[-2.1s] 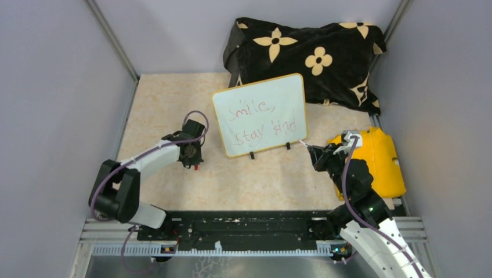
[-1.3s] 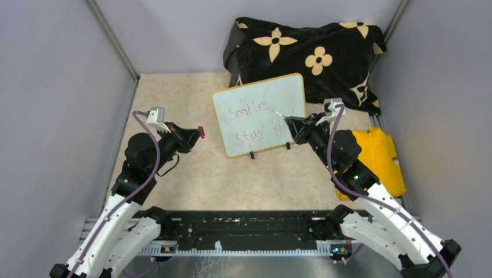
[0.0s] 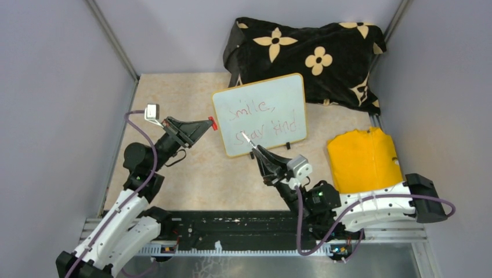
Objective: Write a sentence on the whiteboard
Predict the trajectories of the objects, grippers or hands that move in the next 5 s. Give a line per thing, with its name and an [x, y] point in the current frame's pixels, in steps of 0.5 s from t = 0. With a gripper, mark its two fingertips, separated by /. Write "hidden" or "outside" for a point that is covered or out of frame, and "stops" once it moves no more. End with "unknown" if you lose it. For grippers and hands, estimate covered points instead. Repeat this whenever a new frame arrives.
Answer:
red marker cap: [213, 123] [211, 120] [206, 113] [203, 108] [203, 109] [201, 111] [202, 111] [204, 112] [205, 113] stops
white marker pen: [255, 147] [240, 147] [232, 143] [227, 140] [226, 139] [227, 138] [225, 138] stops
robot's left gripper: [211, 120]/[211, 120] [208, 117]/[208, 117] [200, 106]/[200, 106] [201, 105]/[201, 105] [201, 105]/[201, 105] [199, 107]/[199, 107] [199, 107]/[199, 107] [202, 108]/[202, 108] [202, 109]/[202, 109] stops
robot's right gripper: [255, 147]/[257, 145] [239, 146]/[241, 145] [230, 143]/[232, 141] [225, 140]/[228, 138] [224, 139]/[227, 137] [226, 137]/[228, 135] stops

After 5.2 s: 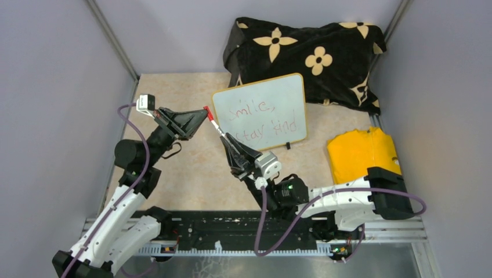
red marker cap: [209, 114] [211, 110] [213, 108] [216, 108] [217, 106] [218, 105] [216, 108] [213, 112] stops
white marker pen: [223, 135] [224, 131] [225, 130] [227, 129] [228, 128] [229, 127] [232, 128] [232, 131] stops
robot's left gripper: [207, 110]/[207, 110] [210, 107]/[210, 107] [213, 106]/[213, 106] [216, 106]/[216, 106] [219, 106]/[219, 106] [217, 106]/[217, 106] [224, 125]/[216, 128] [212, 111]/[211, 116] [217, 110]/[217, 113] [213, 112]/[213, 113] [214, 113]/[214, 113]
robot's right gripper: [223, 134]/[226, 133] [223, 130]/[226, 128] [223, 126]/[226, 125] [224, 124]/[227, 123] [226, 123]/[229, 122] [225, 121]/[228, 120] [229, 119]/[232, 117] [228, 127]/[230, 125] stops

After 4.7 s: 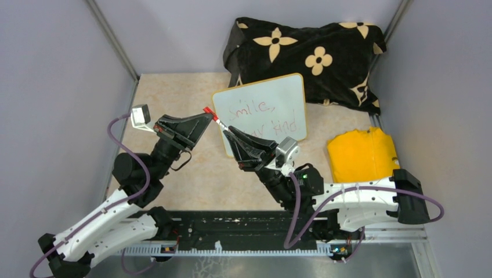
red marker cap: [211, 114] [214, 112] [214, 113] [210, 116] [208, 117] [206, 117] [204, 118] [214, 130] [223, 141] [226, 141] [228, 139]
white marker pen: [230, 133] [232, 131] [231, 132] [228, 133] [227, 134] [224, 134] [221, 134] [224, 147] [228, 158] [230, 158] [232, 157]
robot's left gripper: [213, 113]/[213, 113] [215, 113]/[215, 113] [223, 116]/[220, 120] [207, 109]/[206, 114] [214, 113]/[214, 113] [218, 112]/[218, 112] [209, 115]/[209, 115] [221, 131]/[221, 131] [229, 142]/[229, 142] [228, 141]/[229, 141] [234, 146]/[236, 149]
robot's right gripper: [227, 128]/[229, 126] [228, 128]/[230, 126] [229, 127]/[232, 125] [226, 130]/[228, 128] [225, 131]/[227, 129] [226, 130]/[228, 128] [228, 144]/[246, 127] [235, 159]/[248, 145] [225, 164]/[230, 156] [225, 166]/[226, 164] [227, 165]/[228, 164]

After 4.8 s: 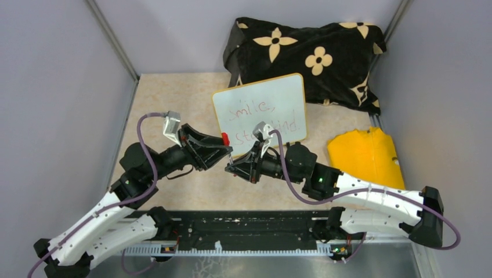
red marker cap: [226, 140] [225, 137] [201, 132] [193, 141] stops
white marker pen: [231, 157] [228, 155] [204, 149] [194, 155] stops
robot's left gripper: [229, 141]/[233, 147] [237, 147]/[237, 147] [197, 139]/[197, 139] [195, 148]/[195, 148] [195, 149]/[195, 149] [195, 149]/[195, 149] [195, 148]/[196, 148] [194, 148]/[196, 148] [193, 148]/[197, 147] [193, 147]/[198, 147] [188, 149]/[198, 147]
robot's right gripper: [226, 165]/[227, 164] [229, 165]/[232, 161] [259, 156]/[275, 151] [264, 158]/[280, 153] [270, 155]/[286, 150] stops

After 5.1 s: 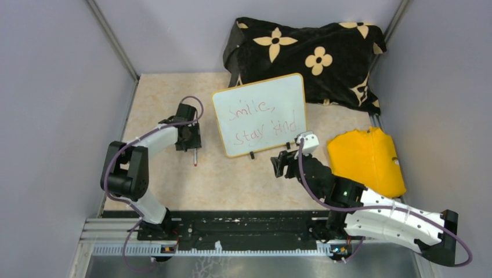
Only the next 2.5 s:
robot's left gripper: [185, 149]/[198, 147] [187, 130]/[204, 128] [188, 120]/[210, 117] [196, 115]/[219, 117] stops
robot's right gripper: [272, 157]/[289, 152] [261, 152]/[286, 148] [267, 108]/[296, 107] [319, 107]/[347, 114] [310, 120]/[338, 124] [302, 126]/[328, 128]

